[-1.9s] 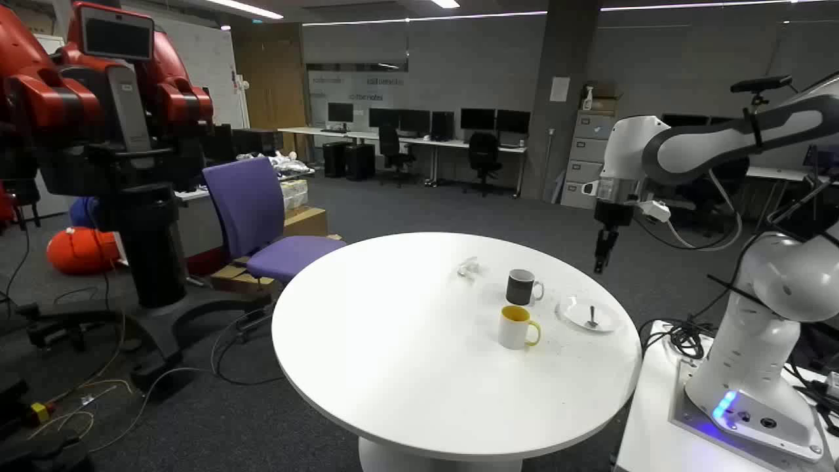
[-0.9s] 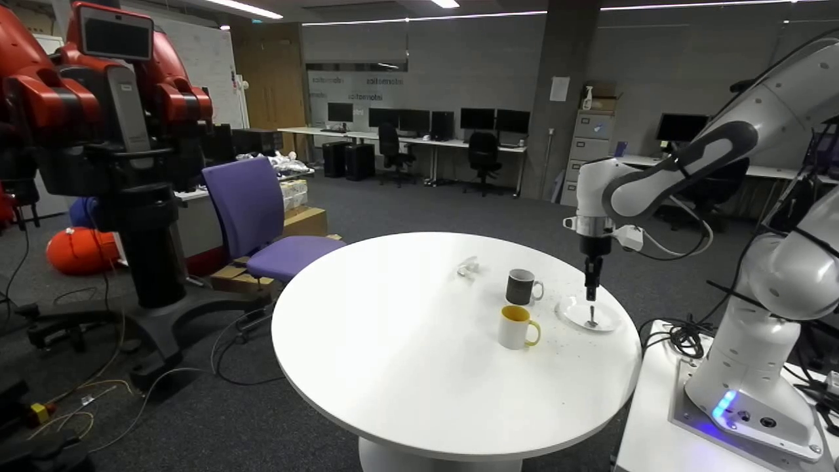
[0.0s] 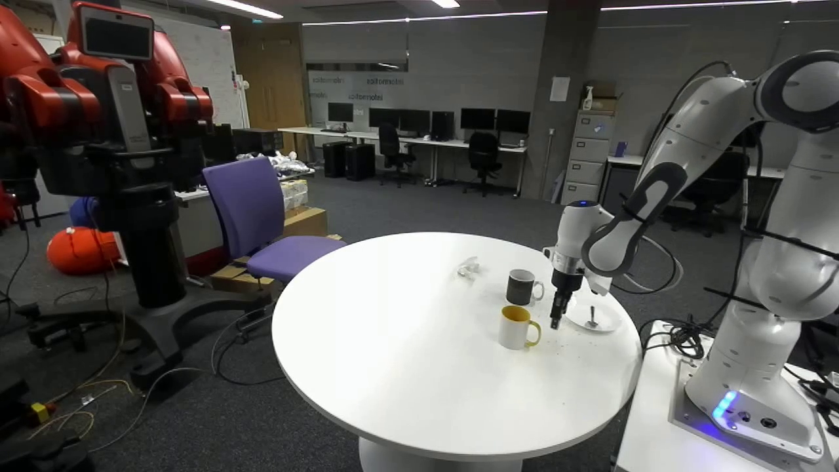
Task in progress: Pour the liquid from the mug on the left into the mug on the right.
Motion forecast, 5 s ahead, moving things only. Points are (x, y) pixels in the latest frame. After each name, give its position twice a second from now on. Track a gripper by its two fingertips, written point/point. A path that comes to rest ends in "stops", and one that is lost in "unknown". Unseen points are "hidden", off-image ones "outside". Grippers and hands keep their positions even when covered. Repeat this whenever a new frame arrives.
white mug with yellow handle: (518, 328) (518, 328) (518, 328) (519, 327) (519, 326) (517, 325) (514, 323) (512, 325) (517, 307) (527, 285) (535, 275)
gripper: (560, 312)/(554, 327) (547, 319)/(540, 334) (539, 324)/(533, 336) (533, 330)/(531, 333) (533, 330)/(531, 334) (531, 322)/(525, 331) (526, 324)/(524, 327) (524, 327)/(522, 330) (532, 303)/(530, 304) (544, 283)/(542, 284) (548, 270)/(547, 271)

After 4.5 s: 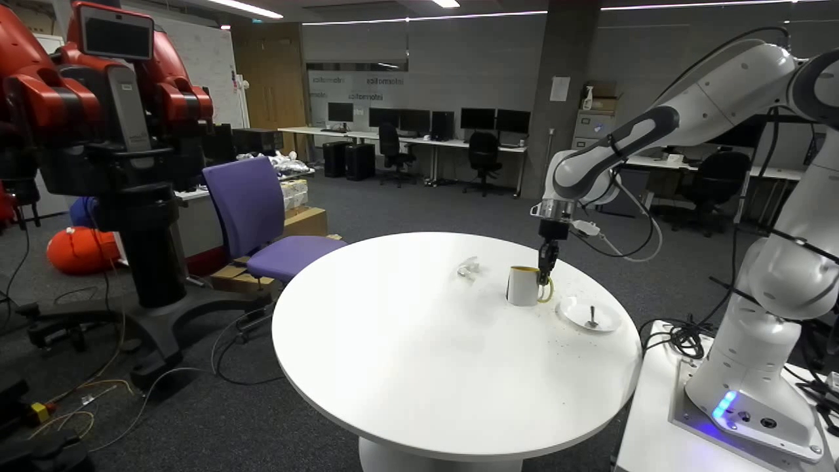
white mug with yellow handle: (527, 286) (535, 276) (543, 266) (549, 262) (551, 264) (551, 264) (551, 264) (550, 264) (548, 270) (546, 275) (543, 278)
gripper: (543, 284)/(542, 285) (547, 271)/(546, 271) (555, 263)/(554, 263) (565, 263)/(565, 261) (566, 263)/(565, 261) (566, 263)/(565, 261) (566, 263)/(565, 261) (566, 263)/(565, 261) (566, 263)/(565, 261) (565, 268)/(564, 267) (557, 276)/(556, 275)

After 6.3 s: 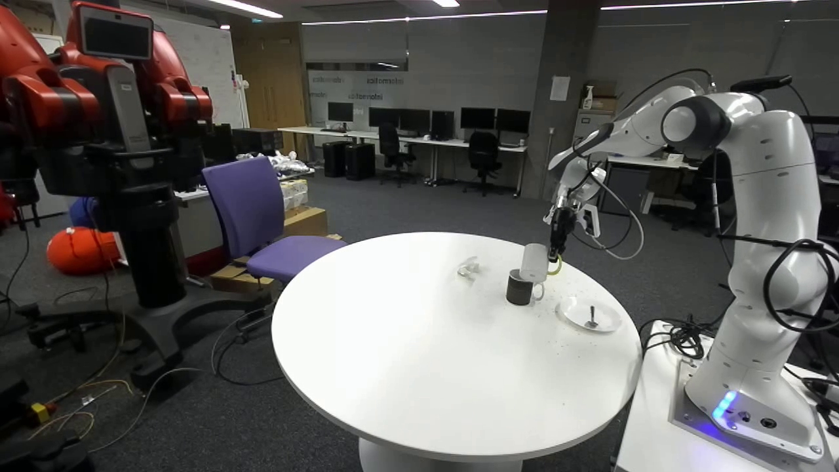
white mug with yellow handle: (537, 264) (533, 269) (527, 273) (527, 266) (532, 261) (525, 262) (521, 262) (519, 261) (522, 259) (529, 256) (533, 256)
gripper: (554, 263)/(553, 260) (549, 267)/(548, 264) (542, 273)/(541, 270) (544, 266)/(544, 262) (549, 261)/(548, 257) (542, 262)/(540, 258) (536, 264)/(535, 259) (535, 263)/(534, 259) (538, 260)/(537, 256) (547, 256)/(546, 251) (550, 257)/(549, 252)

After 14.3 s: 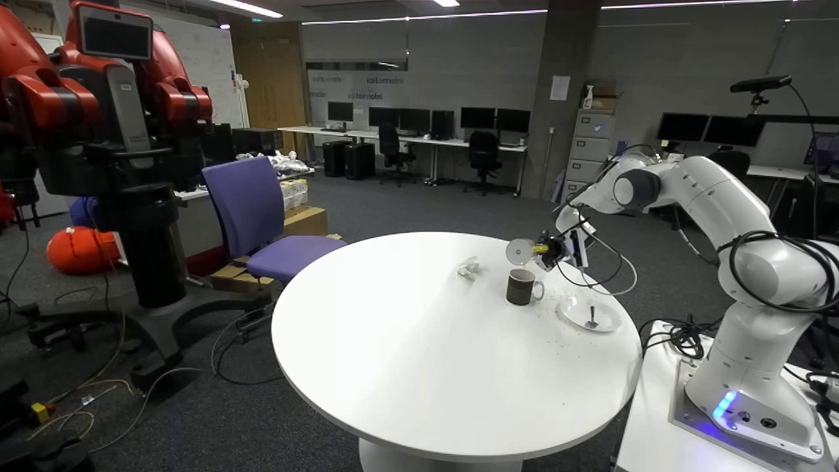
white mug with yellow handle: (523, 252) (524, 247) (523, 244) (522, 243) (522, 241) (520, 238) (516, 234) (514, 234) (512, 239) (506, 253) (499, 267)
gripper: (540, 253)/(539, 247) (541, 249)/(540, 244) (540, 247)/(539, 241) (539, 245)/(539, 240) (538, 243)/(538, 238) (536, 241)/(535, 236) (532, 237)/(531, 232) (530, 234)/(530, 229) (529, 241)/(528, 236) (523, 255)/(523, 250) (517, 272)/(517, 268)

